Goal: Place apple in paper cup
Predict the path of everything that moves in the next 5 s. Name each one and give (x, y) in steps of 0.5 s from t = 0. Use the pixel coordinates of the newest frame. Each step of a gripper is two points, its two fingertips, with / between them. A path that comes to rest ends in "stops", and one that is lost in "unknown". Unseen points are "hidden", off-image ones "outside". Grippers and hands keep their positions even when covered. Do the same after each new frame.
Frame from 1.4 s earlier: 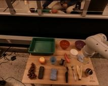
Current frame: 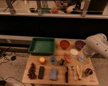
robot's right gripper: (84, 63)/(81, 51) (84, 63)/(81, 51) (84, 63)/(81, 51) (84, 63)/(81, 51) (84, 63)/(81, 51) (79, 64)/(77, 51) (73, 65)/(70, 52) (66, 65)/(63, 52) (60, 65)/(57, 53) (56, 65)/(54, 53) (51, 67)/(50, 55)

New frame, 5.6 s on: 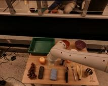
robot's right gripper: (48, 68)/(47, 56) (48, 69)/(47, 56) (43, 69)/(42, 56) (42, 68)/(42, 56) (40, 68)/(41, 56) (39, 67)/(38, 56) (39, 67)/(39, 56) (40, 66)/(40, 55) (40, 63)/(40, 58) stops

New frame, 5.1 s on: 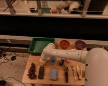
red-yellow apple: (42, 61) (42, 61) (42, 61) (42, 61) (42, 61) (42, 59) (41, 55) (43, 50) (47, 50) (53, 52) (56, 51)
robot's right gripper: (41, 62)/(41, 58) (41, 61)/(41, 60) (41, 61)/(41, 60) (41, 61)/(41, 60) (41, 61)/(41, 60) (41, 60)/(41, 59) (41, 55)/(41, 54) (42, 49)/(42, 48) (46, 49)/(47, 48) (52, 51)/(52, 50) (56, 50)/(56, 49)

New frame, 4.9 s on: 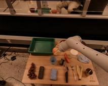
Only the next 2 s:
red-yellow apple: (56, 51) (59, 51) (61, 50) (64, 50) (64, 50)
robot's right gripper: (55, 50)/(55, 49) (58, 50)/(58, 49) (61, 49)/(61, 48) (63, 49)/(63, 48) (63, 49)/(63, 48)

